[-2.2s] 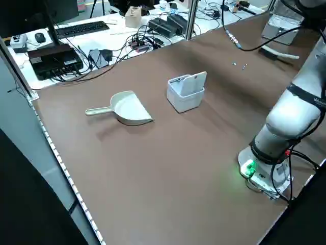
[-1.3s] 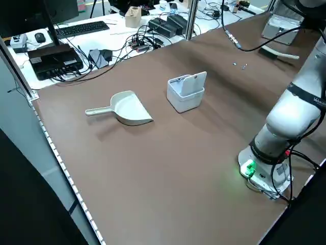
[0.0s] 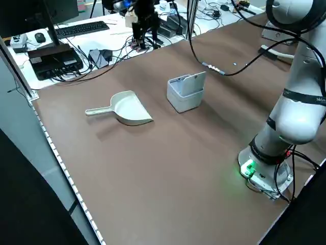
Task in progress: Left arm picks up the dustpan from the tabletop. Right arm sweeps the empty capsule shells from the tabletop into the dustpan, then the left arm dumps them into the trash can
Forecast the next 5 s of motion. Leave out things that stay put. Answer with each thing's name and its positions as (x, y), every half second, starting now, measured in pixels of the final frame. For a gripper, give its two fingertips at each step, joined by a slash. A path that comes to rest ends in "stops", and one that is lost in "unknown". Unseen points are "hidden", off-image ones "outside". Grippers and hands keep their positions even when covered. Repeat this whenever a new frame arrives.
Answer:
left gripper: (142, 48)/(155, 41) (130, 66)/(136, 58) (118, 84)/(117, 75) (108, 101)/(110, 93) (107, 110)/(110, 102) (106, 114)/(109, 107) (105, 117)/(108, 110) (104, 119)/(107, 112) (101, 118)/(104, 112) (99, 116)/(101, 111) (97, 110)/(99, 104)

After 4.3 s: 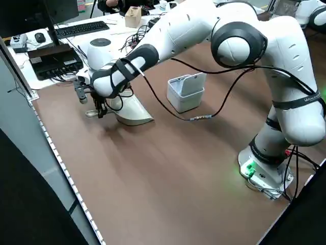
pale green dustpan: (126, 109) (124, 104) (122, 99) (139, 77) (160, 52) (179, 42) (196, 48) (213, 54) (222, 59) (225, 62) (228, 66)
hand brush with black bristles: hidden hidden hidden hidden hidden (269, 39) (265, 46) (261, 54) (258, 58) (256, 60) (253, 61)
left gripper: (100, 118)/(101, 113) (98, 112)/(99, 107) (96, 105)/(98, 100) (112, 82)/(114, 77) (132, 56)/(134, 51) (152, 44)/(155, 39) (174, 48)/(177, 44) (196, 52)/(199, 48) (208, 55)/(212, 52) (212, 59)/(215, 56) (215, 62)/(218, 59)
right gripper: outside outside outside outside outside (277, 44)/(280, 40) (274, 51)/(276, 47) (270, 58)/(273, 55) (267, 63)/(269, 59) (263, 65)/(266, 62) (260, 67)/(262, 64)

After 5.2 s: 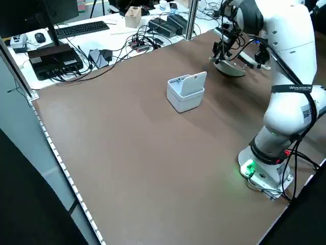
pale green dustpan: (229, 67) (230, 67) (230, 66) (231, 66) (230, 66) (230, 66) (228, 64) (226, 62) (219, 50) (212, 39) (207, 30)
hand brush with black bristles: (252, 62) (249, 63) (246, 65) (244, 66) (244, 66) (244, 66) (245, 62) (246, 57) hidden hidden hidden
left gripper: (216, 64)/(219, 61) (217, 64)/(220, 61) (217, 65)/(221, 62) (218, 65)/(221, 62) (217, 66)/(220, 63) (217, 66)/(220, 63) (215, 65)/(218, 62) (212, 63)/(215, 60) (204, 54)/(207, 51) (196, 45)/(199, 41) (189, 38)/(192, 35)
right gripper: (258, 68)/(261, 65) (256, 70)/(258, 67) (253, 72)/(256, 69) (251, 73)/(254, 70) (251, 74)/(254, 71) (250, 75)/(253, 72) (252, 68)/(255, 65) (255, 62)/(257, 58) outside outside outside

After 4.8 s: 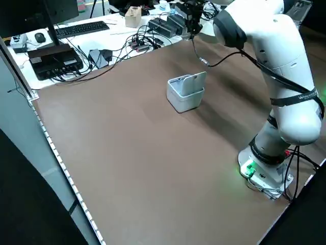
pale green dustpan: (208, 32) (205, 29) (203, 26) (199, 24) (192, 29) (184, 33) (180, 35) (178, 37) (174, 41) (170, 47) (167, 52)
hand brush with black bristles: hidden hidden hidden (270, 36) (271, 43) (272, 50) (272, 52) stops
left gripper: (191, 39)/(194, 36) (186, 37)/(189, 33) (182, 35)/(184, 31) (176, 33)/(179, 29) (168, 34)/(170, 30) (159, 35)/(162, 30) (156, 43)/(158, 39) (152, 49)/(154, 44) (147, 50)/(149, 45) (142, 51)/(145, 46) (141, 50)/(144, 45)

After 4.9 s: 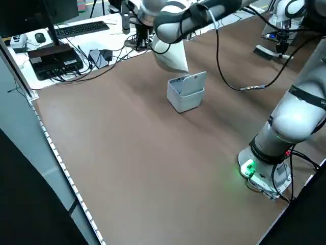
pale green dustpan: (166, 52) (170, 52) (173, 52) (175, 52) (176, 52) (175, 51) (170, 48) (159, 46) (145, 50) (133, 67) (131, 81)
left gripper: (138, 51)/(141, 46) (148, 46)/(151, 42) (157, 41)/(160, 38) (163, 38)/(166, 35) (161, 37)/(164, 34) (156, 37)/(160, 33) (144, 35)/(147, 31) (130, 37)/(132, 32) (116, 48)/(118, 42) (107, 74)/(109, 69) (106, 89)/(108, 84)

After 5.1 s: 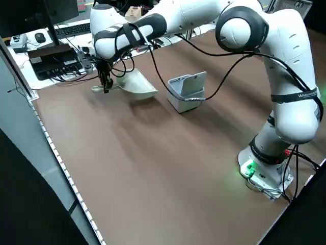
pale green dustpan: (130, 85) (130, 89) (130, 93) (130, 97) (130, 98) stops
left gripper: (106, 93)/(108, 88) (106, 97)/(108, 91) (106, 100)/(108, 95) (106, 103)/(108, 98) (106, 105)/(108, 100) (108, 106)/(111, 100) (113, 86)/(117, 78) (119, 60)/(125, 50) (143, 33)/(152, 24) (159, 20)/(171, 12) (169, 11)/(184, 6)

